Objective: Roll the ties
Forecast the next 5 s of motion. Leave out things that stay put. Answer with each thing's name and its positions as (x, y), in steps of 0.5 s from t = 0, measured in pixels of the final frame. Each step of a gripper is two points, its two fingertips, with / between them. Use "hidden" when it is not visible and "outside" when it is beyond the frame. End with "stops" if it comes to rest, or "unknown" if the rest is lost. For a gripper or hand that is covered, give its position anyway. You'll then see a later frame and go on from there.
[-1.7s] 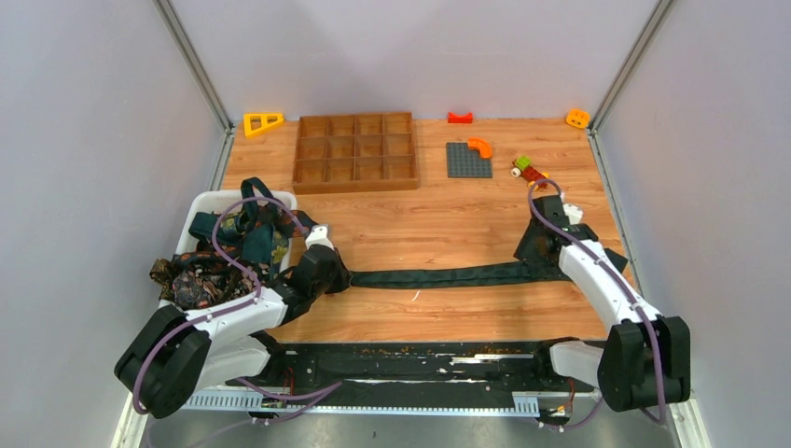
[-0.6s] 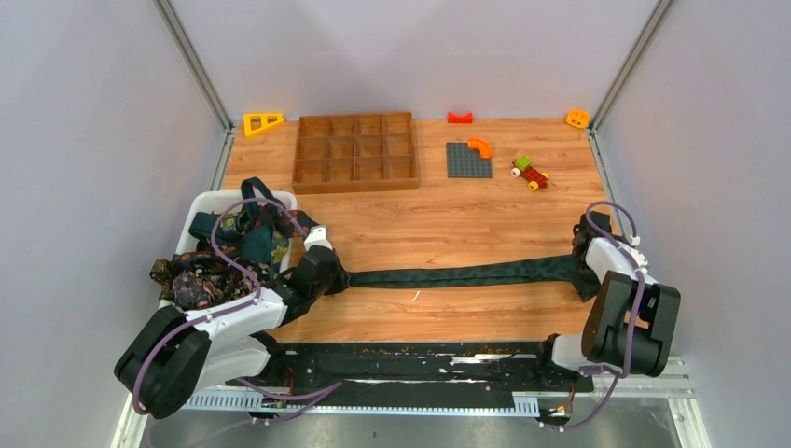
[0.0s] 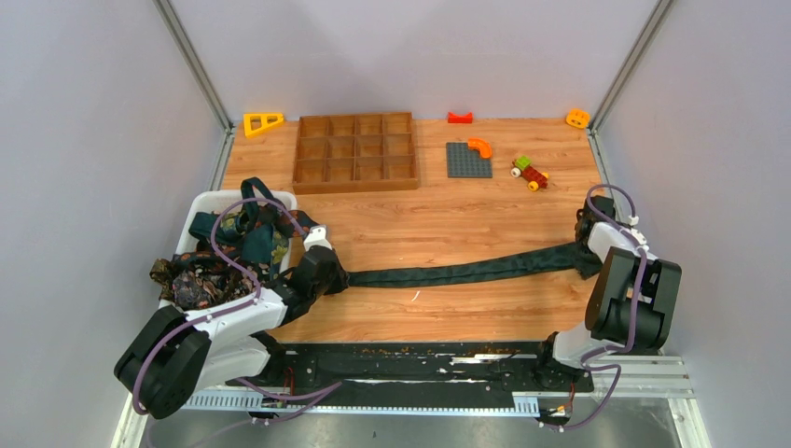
dark green tie: (487, 270) (485, 265) (485, 262) (487, 261) (489, 258) stops
robot's left gripper: (345, 275)/(346, 274) (345, 275)/(346, 274) (345, 275)/(346, 275) (342, 275)/(348, 273) (335, 273)/(351, 268) (333, 274)/(350, 269) (344, 278)/(358, 273) (343, 279)/(355, 275) (342, 282)/(354, 277) (343, 282)/(356, 277) (351, 282)/(363, 280)
robot's right gripper: (580, 269)/(586, 278) (571, 258)/(579, 268) (560, 244)/(571, 255) (521, 239)/(537, 248) (518, 251)/(528, 256) (529, 240)/(539, 245) (472, 228)/(485, 230) (419, 243)/(423, 243) (425, 264)/(428, 263) (424, 257)/(429, 256) (427, 264)/(432, 263)

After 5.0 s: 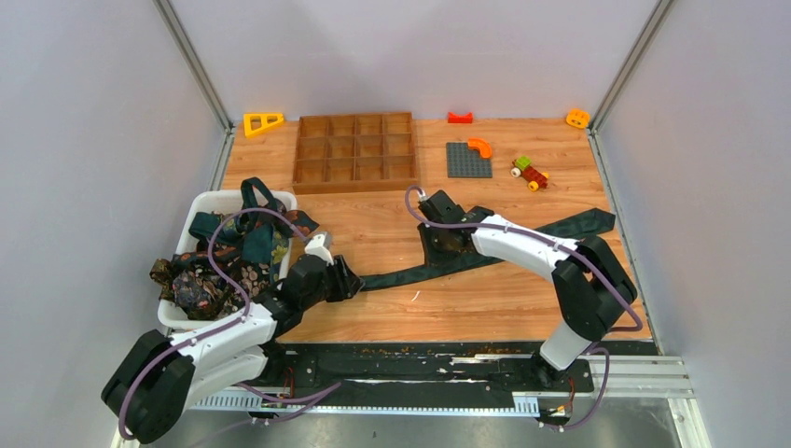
robot's right gripper: (426, 265)/(432, 264) (408, 270)/(413, 269) (382, 278)/(386, 277) (370, 281)/(373, 280) (370, 280)/(373, 279) (371, 283)/(374, 282) (366, 286)/(369, 285) (362, 288)/(365, 288) (360, 288)/(362, 287) (356, 290)/(359, 290) (363, 290)/(365, 289)

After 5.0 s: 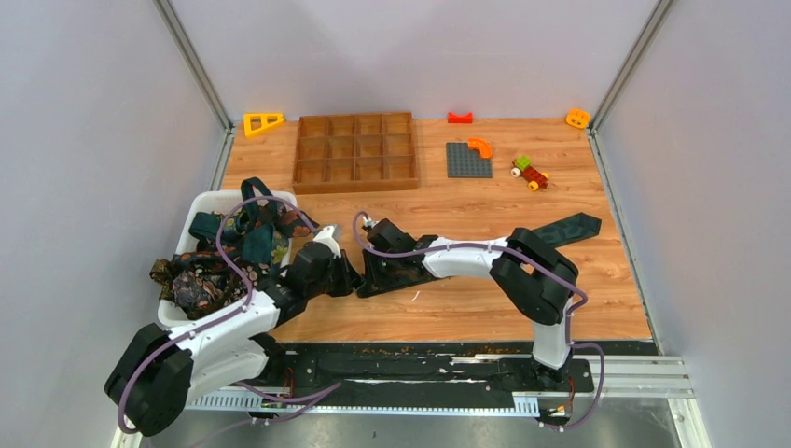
robot's left gripper: (364, 280)/(364, 280) (367, 283)/(367, 283) (371, 285)/(371, 285) (371, 282)/(381, 281) (371, 282)/(371, 282) (370, 283)/(370, 283) (369, 282)/(369, 282) (366, 285)/(366, 285) (367, 283)/(367, 283) (360, 283)/(369, 283) (349, 287)/(359, 285)
robot's right gripper: (365, 289)/(367, 289) (370, 282)/(372, 281) (393, 278)/(396, 277) (392, 280)/(396, 279) (384, 282)/(390, 280) (374, 285)/(382, 284) (375, 284)/(378, 284) stops

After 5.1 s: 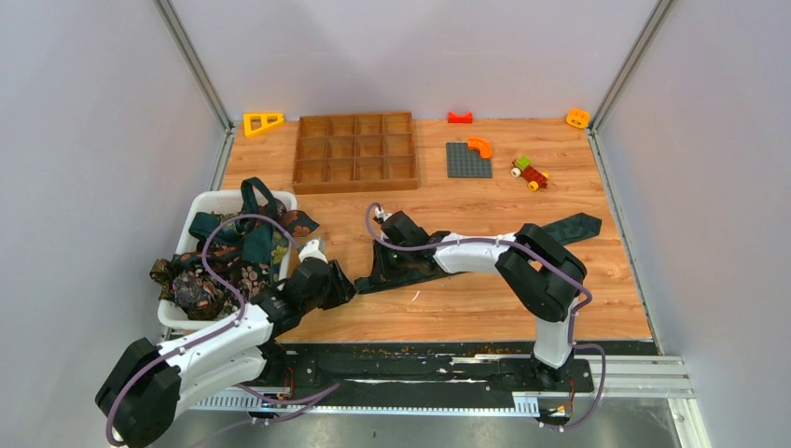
dark green tie: (482, 257) (482, 257) (482, 257) (480, 259) (476, 260) (473, 260) (472, 260) (468, 261) (460, 264) stops
robot's left gripper: (346, 291)/(356, 288) (348, 290)/(356, 285) (357, 285)/(358, 284) (354, 285)/(354, 285) (349, 286)/(349, 286) (347, 286)/(347, 286) (348, 281)/(348, 281) (348, 279)/(348, 279) (341, 276)/(341, 276) (344, 280)/(344, 280) (348, 281)/(348, 281)
robot's right gripper: (372, 280)/(374, 280) (371, 280)/(373, 280) (371, 280)/(373, 280) (374, 279)/(380, 278) (365, 280)/(369, 278) (365, 285)/(368, 284) (363, 285)/(366, 284) (354, 284)/(357, 283) (342, 286)/(345, 285) (343, 286)/(345, 285) (355, 284)/(357, 284)

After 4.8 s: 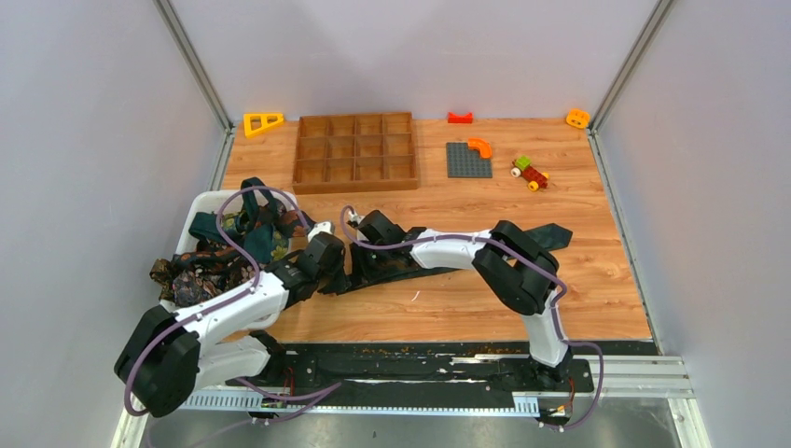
robot's left gripper: (347, 281)/(347, 281) (352, 278)/(352, 278) (352, 275)/(360, 273) (353, 273)/(353, 273) (349, 266)/(349, 266) (338, 264)/(341, 263) (332, 271)/(338, 270) (329, 275)/(342, 272) (338, 275)/(348, 272) (340, 275)/(349, 273) (348, 273)/(348, 273)
robot's right gripper: (352, 285)/(355, 284) (362, 280)/(365, 279) (365, 280)/(370, 278) (360, 280)/(367, 278) (351, 277)/(359, 275) (350, 274)/(355, 273) (356, 273)/(359, 272) stops

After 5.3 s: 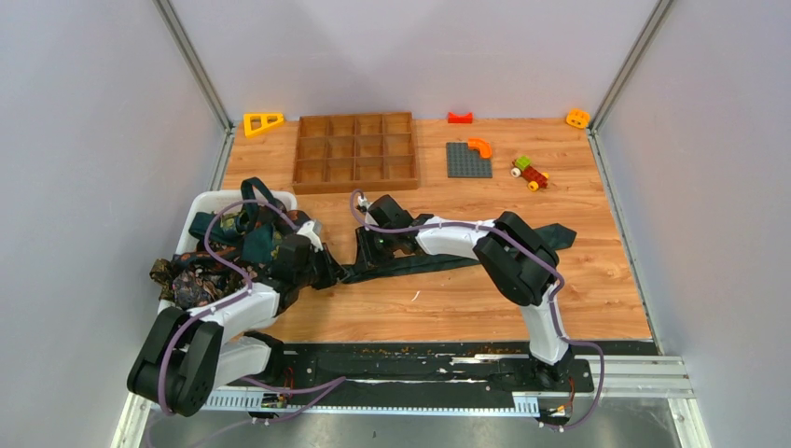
robot's left gripper: (347, 273)/(347, 273) (341, 275)/(341, 275) (339, 277)/(339, 277) (336, 277)/(336, 277) (336, 272)/(336, 272) (344, 276)/(344, 276) (348, 277)/(348, 277) (354, 274)/(355, 274) (351, 273)/(362, 273) (355, 274)/(366, 273) (357, 274)/(369, 273)
robot's right gripper: (357, 270)/(362, 269) (357, 269)/(362, 267) (350, 273)/(351, 272) (345, 277)/(347, 276) (342, 278)/(344, 278) (346, 282)/(347, 282) (351, 282)/(353, 281) (365, 281)/(367, 280) (366, 272)/(368, 272) (366, 269)/(368, 268) (374, 271)/(376, 271)

